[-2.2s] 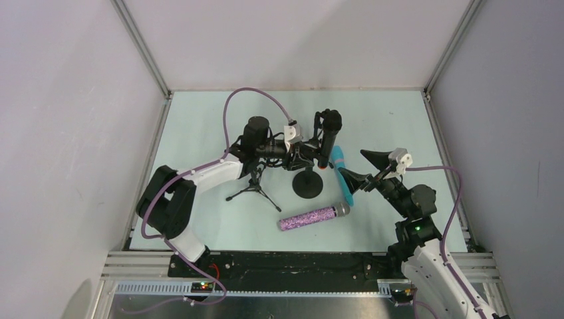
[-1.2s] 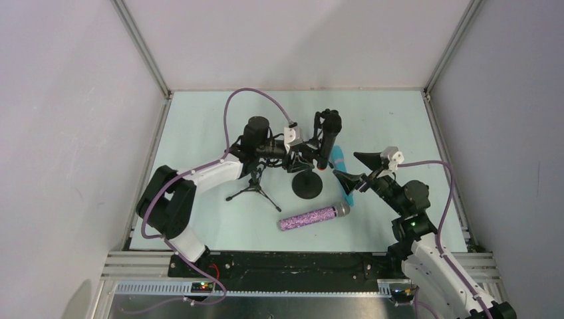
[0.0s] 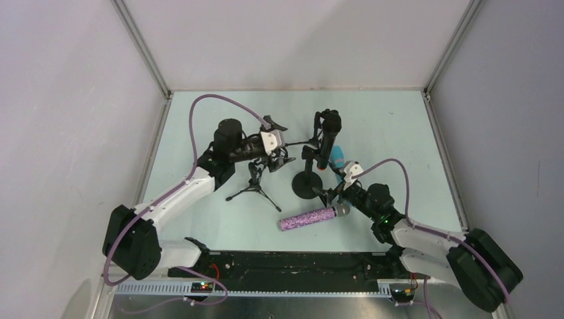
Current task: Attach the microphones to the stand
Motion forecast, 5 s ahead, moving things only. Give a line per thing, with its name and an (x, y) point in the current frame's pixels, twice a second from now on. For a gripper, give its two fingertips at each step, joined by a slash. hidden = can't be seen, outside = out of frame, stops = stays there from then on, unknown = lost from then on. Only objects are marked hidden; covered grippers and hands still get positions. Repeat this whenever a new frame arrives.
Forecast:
black microphone: (328, 137) (328, 137) (328, 138) (331, 143) (330, 150) (343, 158) (340, 161) stops
black round-base microphone stand: (308, 176) (308, 176) (309, 176) (312, 174) (314, 177) (317, 184) (314, 190) stops
robot's left gripper: (288, 130)/(295, 157) (272, 118)/(284, 143) (269, 117)/(282, 142) (270, 117)/(283, 143) (275, 119)/(286, 146) (282, 125)/(291, 152) (297, 142)/(297, 171) (312, 162)/(308, 187) (319, 166)/(314, 187) (321, 173)/(318, 185) (322, 174)/(320, 183)
robot's right gripper: (313, 186)/(331, 168) (300, 175)/(322, 162) (303, 167)/(321, 161) (310, 165)/(314, 164) (313, 170)/(317, 168) (315, 182)/(319, 180) (311, 188)/(314, 185) stops

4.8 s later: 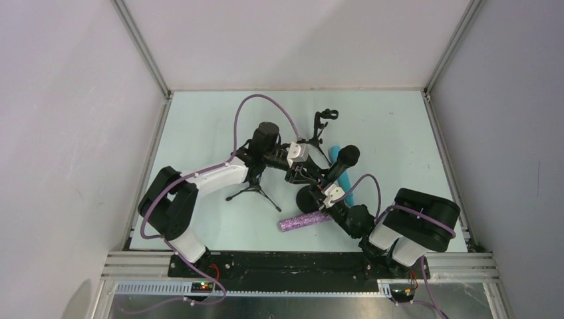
black microphone: (342, 163) (342, 163) (343, 160) (345, 151) (345, 142) (345, 139) (346, 139) (346, 138) (347, 138) (346, 134) (344, 129)
black round-base microphone stand: (313, 191) (313, 191) (314, 190) (315, 184) (315, 180) (315, 178) (314, 178) stops
robot's left gripper: (322, 174)/(320, 183) (322, 174)/(320, 183) (322, 171)/(321, 180) (322, 161)/(323, 171) (322, 156)/(324, 165) (322, 155)/(324, 165) (322, 155)/(324, 164) (322, 155)/(324, 164) (322, 154)/(324, 163) (323, 151)/(325, 160) (321, 146)/(324, 156)
robot's right gripper: (310, 189)/(313, 186) (310, 189)/(313, 186) (307, 198)/(319, 186) (303, 192)/(324, 179) (307, 191)/(328, 181) (312, 187)/(324, 183) (305, 178)/(317, 176) (310, 174)/(315, 174) stops

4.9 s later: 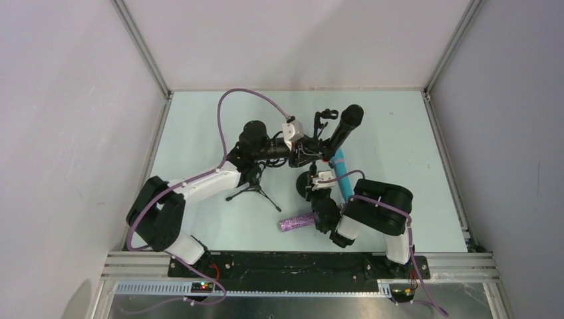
black microphone: (345, 130) (341, 124) (341, 118) (343, 114) (342, 109) (340, 104) (331, 90) (307, 69) (261, 52) (225, 55) (214, 63)
black round-base microphone stand: (312, 174) (311, 173) (310, 172) (309, 170) (309, 164) (309, 157) (305, 146) (288, 131) (254, 120) (228, 127) (220, 132)
robot's left gripper: (322, 147)/(324, 156) (319, 143)/(322, 153) (317, 140)/(320, 149) (316, 135)/(320, 144) (318, 130)/(322, 140) (318, 117)/(322, 128) (317, 110)/(321, 121) (294, 92)/(300, 100) (247, 77)/(255, 83) (214, 83)/(223, 87) (208, 95)/(217, 98)
robot's right gripper: (310, 174)/(314, 173) (309, 174)/(313, 173) (307, 174)/(311, 173) (306, 174)/(310, 173) (307, 171)/(314, 170) (305, 164)/(326, 160) (310, 170)/(335, 161) (314, 184)/(337, 175) (312, 186)/(335, 178) stops

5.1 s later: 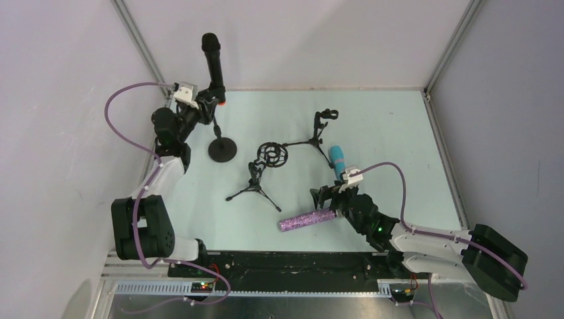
robot's left gripper: (208, 95)/(217, 98) (207, 97)/(216, 100) (196, 89)/(219, 97) (185, 91)/(212, 98) (181, 102)/(209, 107) (196, 144)/(217, 138) (205, 165)/(221, 153) (215, 169)/(229, 156) (211, 144)/(231, 134) (235, 130)/(264, 134) (282, 149)/(304, 169)
robot's right gripper: (311, 189)/(334, 181) (310, 190)/(333, 182) (310, 190)/(333, 182) (311, 189)/(333, 181) (315, 185)/(337, 180) (316, 185)/(339, 182) (330, 182)/(352, 184) (336, 183)/(357, 188) (338, 184)/(359, 189) (340, 185)/(361, 191) (342, 186)/(363, 193)

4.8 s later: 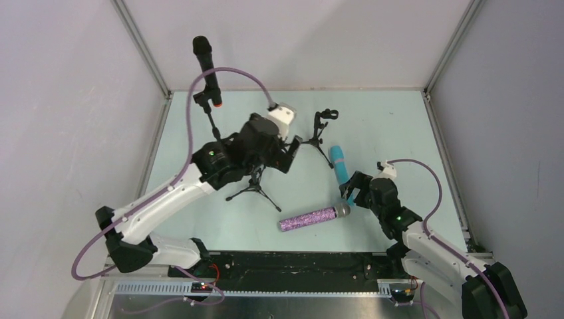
purple glitter microphone: (315, 218) (315, 218) (315, 218) (315, 218) (316, 219) (314, 215) (313, 200) (311, 169) (300, 137) (306, 142) (312, 149)
robot's left gripper: (265, 139)/(292, 154) (305, 182)/(318, 207) (302, 213)/(309, 238) (302, 215)/(308, 235) (302, 219)/(306, 228) (299, 218)/(303, 227) (300, 203)/(305, 212) (299, 173)/(308, 179) (296, 150)/(303, 154) (302, 157)/(307, 162) (307, 164)/(312, 169)
robot's right gripper: (341, 186)/(362, 192) (344, 187)/(365, 194) (346, 186)/(367, 194) (346, 186)/(367, 194) (345, 187)/(366, 194) (347, 183)/(367, 191) (356, 167)/(377, 171) (355, 159)/(375, 159) (330, 165)/(343, 155) (314, 161)/(320, 146) (310, 148)/(313, 139)

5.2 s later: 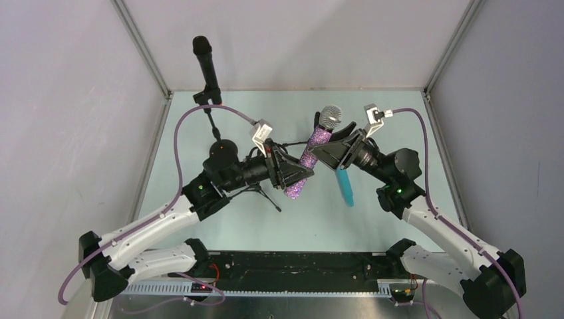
purple glitter microphone: (314, 152) (313, 153) (319, 155) (318, 156) (313, 148) (301, 129) (285, 119) (281, 121) (286, 124) (290, 127) (288, 129)
robot's left gripper: (309, 165)/(313, 171) (305, 159)/(316, 171) (265, 125)/(284, 125) (214, 107)/(245, 107) (213, 118)/(241, 122) (225, 135)/(250, 140) stops
robot's right gripper: (307, 147)/(309, 139) (307, 147)/(308, 143) (312, 150)/(316, 146) (310, 152)/(315, 149) (306, 148)/(312, 144) (296, 128)/(303, 121) (274, 115)/(280, 106) (272, 122)/(277, 114) (277, 125)/(283, 117) (283, 125)/(290, 117) (280, 131)/(287, 123)

